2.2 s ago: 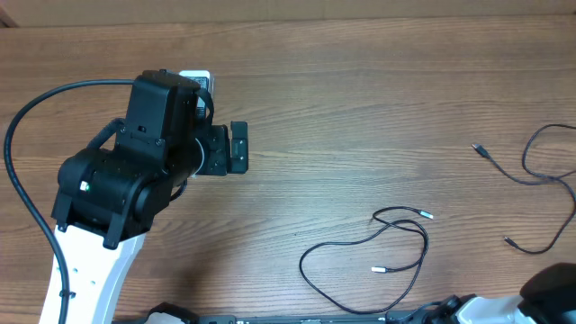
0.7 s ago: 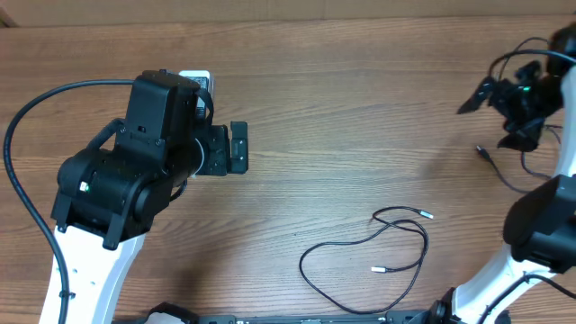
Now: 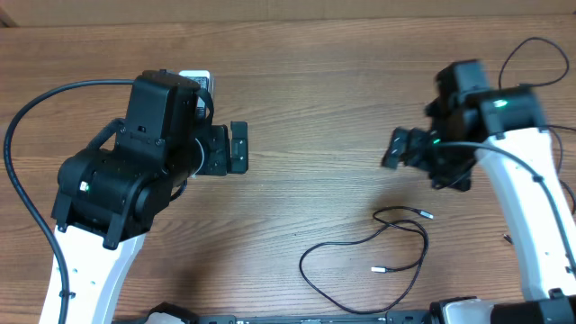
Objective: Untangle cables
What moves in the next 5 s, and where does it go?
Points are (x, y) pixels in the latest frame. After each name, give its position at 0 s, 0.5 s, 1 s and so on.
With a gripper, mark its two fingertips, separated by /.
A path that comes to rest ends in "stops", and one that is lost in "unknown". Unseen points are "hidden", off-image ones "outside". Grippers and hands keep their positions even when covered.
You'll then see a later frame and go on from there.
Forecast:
black cable with silver plugs: (376, 257) (376, 257) (376, 257) (376, 257) (376, 257) (381, 257) (391, 208) (398, 135) hidden hidden (552, 153)
robot's right gripper: (386, 165)/(433, 180) (360, 230)/(406, 239) (350, 239)/(395, 245) (295, 282)/(334, 264) (284, 289)/(320, 265) (314, 286)/(323, 281) (330, 216)/(330, 216) outside outside outside outside

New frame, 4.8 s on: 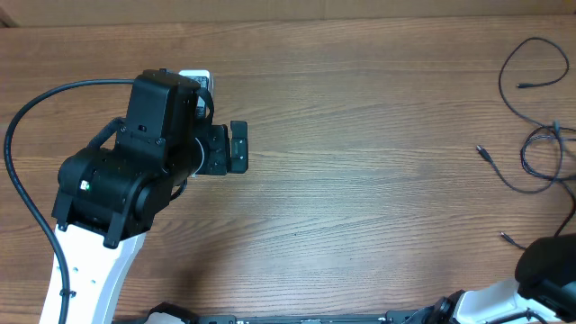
robot's left gripper: (188, 135)/(245, 137) (187, 135)/(245, 137) (188, 135)/(245, 137) (188, 135)/(245, 137) (188, 135)/(245, 137) (187, 138)/(244, 140) (181, 154)/(230, 154) (158, 163)/(208, 165) (158, 194)/(202, 188) (142, 194)/(187, 185) (140, 193)/(189, 187)
robot's right gripper: outside outside (465, 75)/(501, 108) (373, 89)/(416, 107) stops

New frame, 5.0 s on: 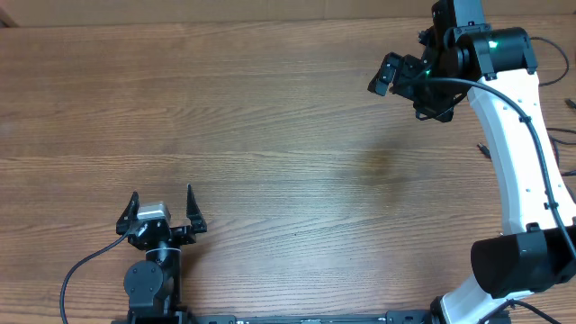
robot's right gripper: (373, 89)/(416, 107) (373, 88)/(416, 107) (373, 88)/(416, 107) (374, 88)/(417, 107) (377, 89)/(424, 103) (411, 124)/(456, 138) (424, 156)/(464, 162) (414, 176)/(452, 184) (424, 175)/(465, 182) stops

